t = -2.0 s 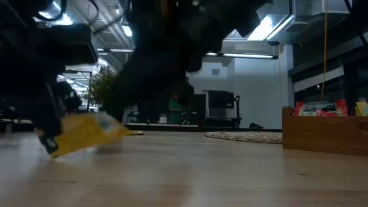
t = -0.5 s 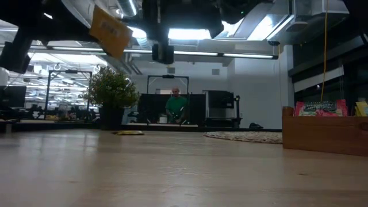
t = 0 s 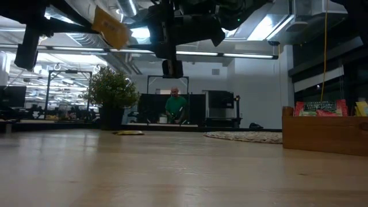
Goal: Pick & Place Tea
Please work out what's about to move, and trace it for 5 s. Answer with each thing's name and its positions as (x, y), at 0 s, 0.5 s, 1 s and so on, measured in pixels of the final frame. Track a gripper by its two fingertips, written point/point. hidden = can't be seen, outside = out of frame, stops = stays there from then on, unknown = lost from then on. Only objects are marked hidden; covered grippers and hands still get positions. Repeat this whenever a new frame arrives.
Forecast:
yellow and red tea packet: (108, 27) (110, 21) (109, 21) (106, 26) (107, 29) (108, 24) (108, 17) (109, 12) (110, 17) (144, 53) (181, 39)
robot's left gripper: (99, 32)/(99, 32) (101, 26)/(101, 26) (102, 28)/(101, 29) (102, 29)/(101, 33) (103, 30)/(101, 34) (109, 42)/(108, 44) (104, 37)/(104, 37) (112, 26)/(112, 26) (113, 24)/(112, 27) (115, 20)/(113, 25) (137, 41)/(134, 36)
robot's right gripper: (125, 27)/(129, 45) (125, 23)/(128, 40) (126, 30)/(127, 31) (127, 29)/(127, 29) (129, 37)/(129, 37) (127, 39)/(127, 40) (125, 24)/(127, 40) (122, 17)/(124, 38) (124, 28)/(124, 29) (149, 41)/(149, 41) (187, 23)/(187, 23)

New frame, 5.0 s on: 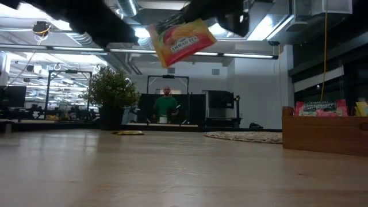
yellow and red tea packet: (181, 39) (209, 56) (306, 54) hidden hidden hidden hidden hidden hidden hidden hidden
robot's left gripper: (137, 41)/(134, 36) (150, 36)/(146, 26) (154, 38)/(151, 29) (161, 32)/(158, 23) (164, 32)/(163, 24) (165, 32)/(165, 24) (165, 32)/(164, 25) (155, 68)/(156, 65) (142, 92)/(143, 92) (124, 101)/(125, 102) (124, 100)/(124, 100)
robot's right gripper: (187, 23)/(187, 23) (211, 36)/(211, 36) (331, 34)/(332, 35) outside outside outside outside (346, 59)/(354, 64) (259, 46)/(266, 51) (230, 59)/(238, 62) (226, 94)/(234, 94)

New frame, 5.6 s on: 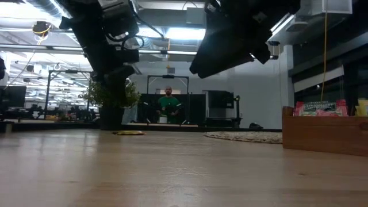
yellow and red tea packet: (129, 133) (131, 133) (132, 136) (123, 143) (114, 148) (114, 146) (116, 143) (115, 142) (114, 141) (113, 137) (110, 137)
robot's left gripper: (125, 105)/(125, 105) (121, 133)/(121, 133) (122, 139)/(122, 139) (107, 135)/(107, 135) (93, 87)/(93, 87) (71, 115)/(71, 115) (77, 114)/(76, 114) (75, 124)/(75, 118) (74, 151)/(75, 143) (92, 140)/(92, 140) (76, 143)/(75, 138)
robot's right gripper: (192, 75)/(200, 78) (191, 74)/(198, 78) (190, 74)/(198, 78) (189, 82)/(196, 87) (155, 62)/(162, 71) (138, 95)/(139, 96) (142, 157)/(142, 157) (139, 156)/(140, 156) (137, 155)/(138, 155) stops

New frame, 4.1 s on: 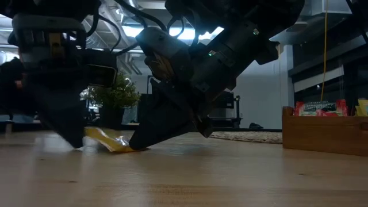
yellow and red tea packet: (113, 141) (112, 137) (110, 137) (112, 133) (110, 130) (98, 121) (86, 112) (66, 101) (67, 99) (56, 109) (86, 99)
robot's left gripper: (80, 148)/(80, 140) (89, 140)/(89, 140) (72, 144)/(71, 136) (88, 125)/(90, 106) (99, 122)/(102, 108) (103, 116)/(103, 116) (70, 103)/(70, 103) (50, 87)/(49, 86) (54, 89)/(54, 89) (43, 97)/(43, 97) (70, 84)/(70, 84)
robot's right gripper: (137, 154)/(137, 155) (136, 154)/(136, 154) (136, 154)/(137, 155) (136, 154)/(137, 155) (136, 154)/(137, 155) (132, 150)/(135, 151) (100, 112)/(105, 117) (93, 96)/(99, 103) (88, 85)/(94, 92) stops

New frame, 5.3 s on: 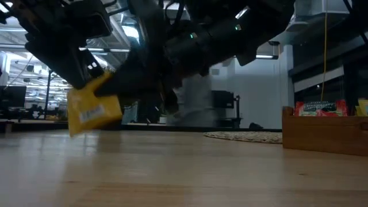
yellow and red tea packet: (93, 103) (116, 119) (109, 108) (103, 105) (78, 74) (78, 34) (85, 22) (93, 18) (108, 19) (153, 40) (164, 33)
robot's left gripper: (83, 90)/(82, 88) (109, 95)/(105, 92) (117, 84)/(107, 78) (104, 89)/(102, 88) (74, 68)/(74, 68) (60, 10)/(60, 10) (67, 6)/(67, 6) (62, 15)/(62, 15) (75, 22)/(68, 23) (112, 53)/(111, 48) (136, 39)/(137, 29)
robot's right gripper: (93, 92)/(94, 93) (123, 118)/(123, 118) (112, 103)/(112, 103) (103, 98)/(104, 98) (93, 87)/(100, 99) (92, 32)/(98, 62) (88, 13)/(92, 42) (93, 27)/(93, 31) (119, 22)/(120, 26) (164, 50)/(165, 52) (180, 40)/(182, 41)

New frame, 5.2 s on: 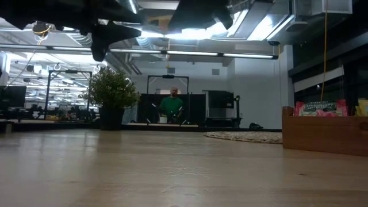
yellow and red tea packet: (160, 22) (158, 18) (155, 16) (154, 28) (153, 38) (151, 41) (149, 44) (156, 35) (164, 36) hidden hidden
robot's left gripper: (142, 33)/(142, 22) (146, 35)/(147, 22) (147, 23)/(147, 23) (146, 25)/(146, 25) (120, 49)/(120, 49) (114, 52)/(114, 52) (132, 41)/(132, 41) (139, 33)/(139, 33) (144, 28)/(144, 28) (140, 23)/(138, 20) (154, 12)/(152, 10)
robot's right gripper: (171, 29)/(173, 30) (166, 23)/(167, 24) (162, 24)/(165, 26) (159, 26)/(167, 33) (169, 41)/(179, 52) (165, 17)/(174, 33) (161, 11)/(169, 26) (159, 8)/(165, 22) (164, 17)/(164, 18) outside outside

